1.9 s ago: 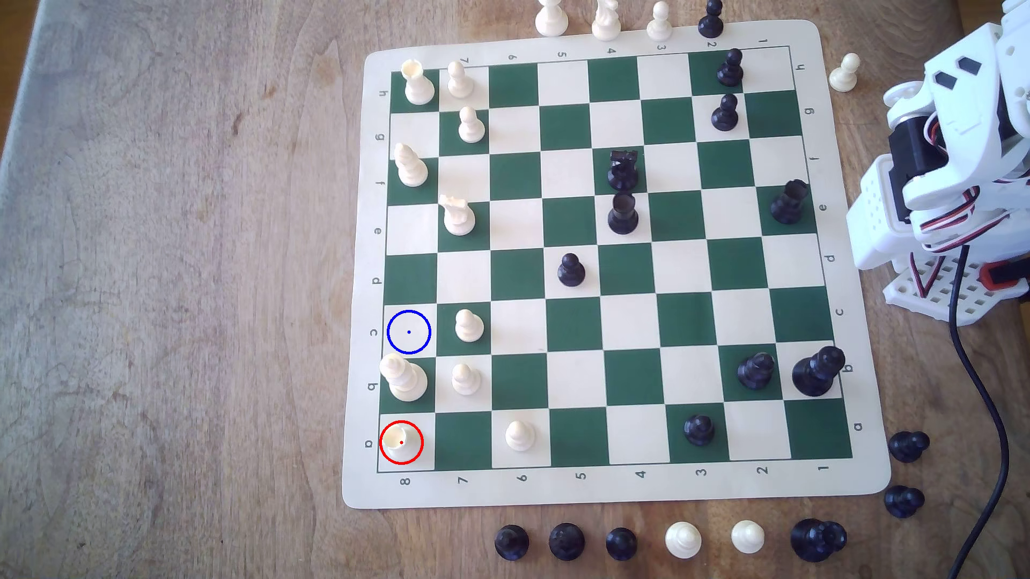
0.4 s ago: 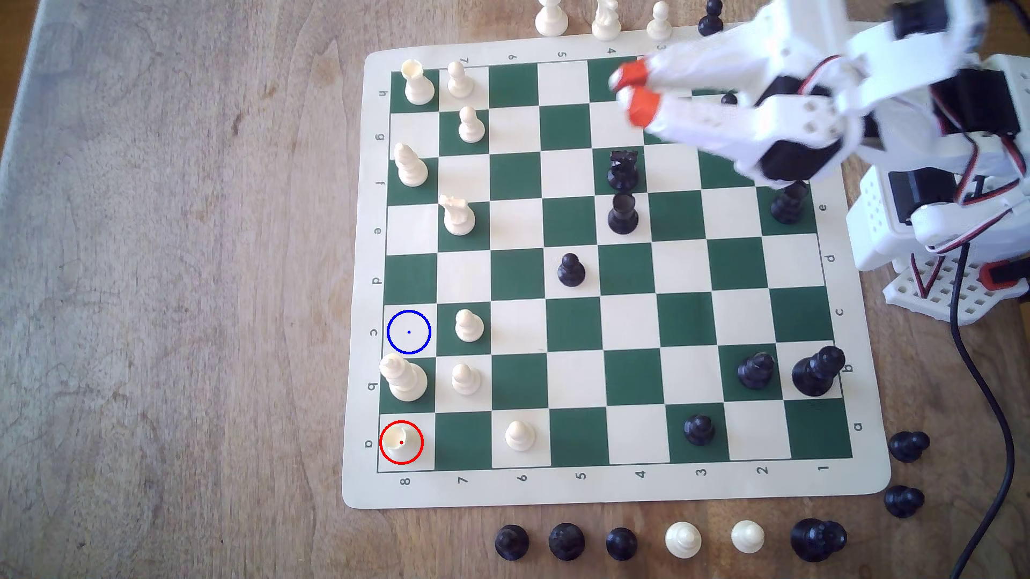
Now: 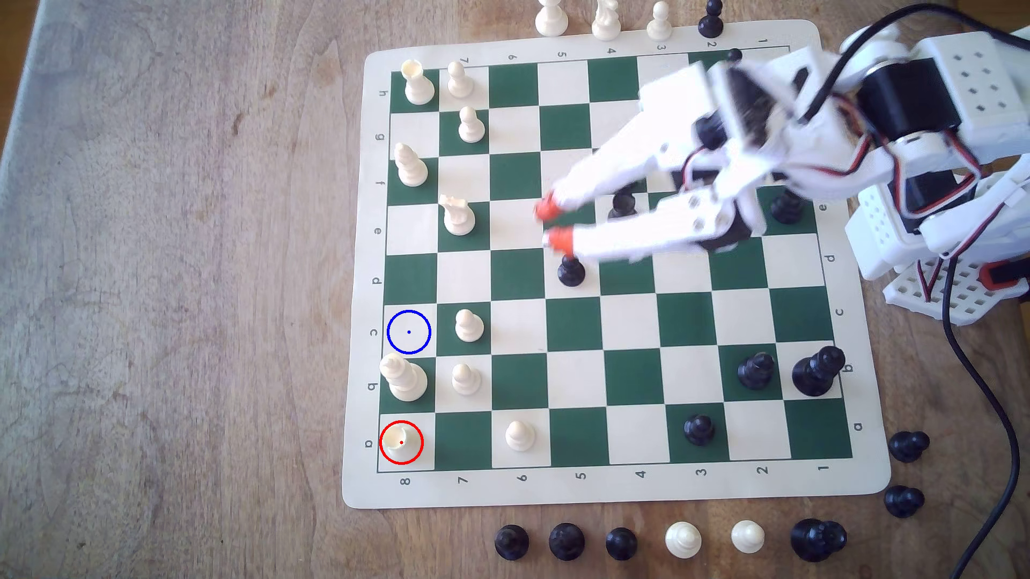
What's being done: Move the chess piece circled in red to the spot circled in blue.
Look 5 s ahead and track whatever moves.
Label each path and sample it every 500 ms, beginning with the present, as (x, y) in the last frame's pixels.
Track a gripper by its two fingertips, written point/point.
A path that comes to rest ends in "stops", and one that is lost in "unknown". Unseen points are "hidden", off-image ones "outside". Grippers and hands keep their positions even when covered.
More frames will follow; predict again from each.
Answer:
gripper: (543, 251)/(539, 241) (475, 379)/(468, 364) (452, 431)/(445, 417) (431, 433)/(424, 415) (430, 446)/(424, 427) (424, 457)/(417, 437) (415, 462)/(408, 442) (410, 460)/(403, 438) (409, 437)/(401, 410) (420, 459)/(411, 432) (411, 456)/(402, 428)

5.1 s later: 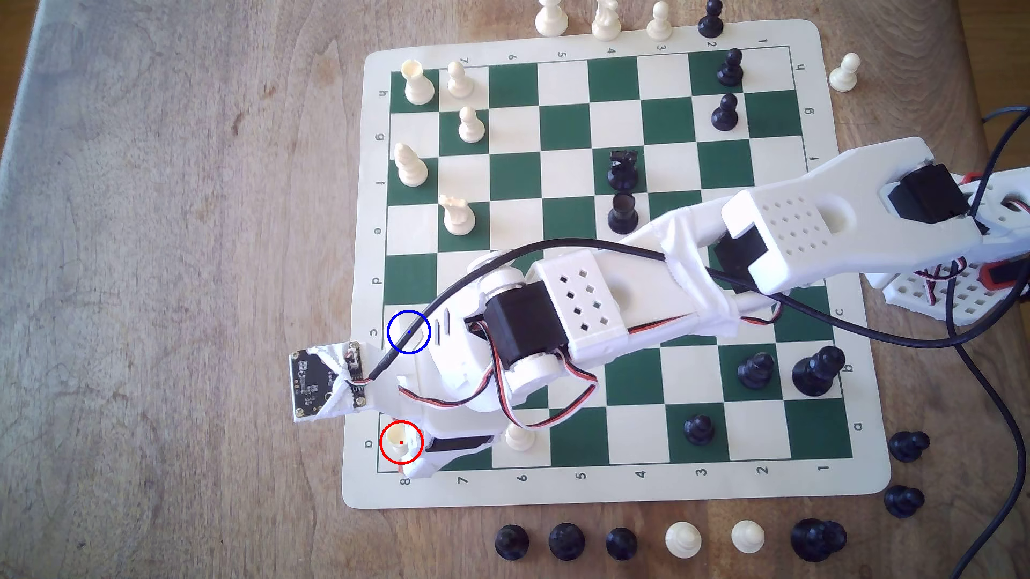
white chess rook: (399, 439) (399, 439) (399, 439) (400, 438) (387, 435) (365, 356) (373, 306) (396, 319) (405, 327) stops
gripper: (408, 452)/(399, 424) (392, 445)/(383, 415) (399, 448)/(390, 420) (399, 450)/(393, 432) (400, 467)/(395, 454) (337, 384)/(334, 368) (370, 318)/(369, 304) (390, 335)/(388, 322) (389, 336)/(388, 322) (396, 335)/(390, 303) (401, 285)/(397, 251)

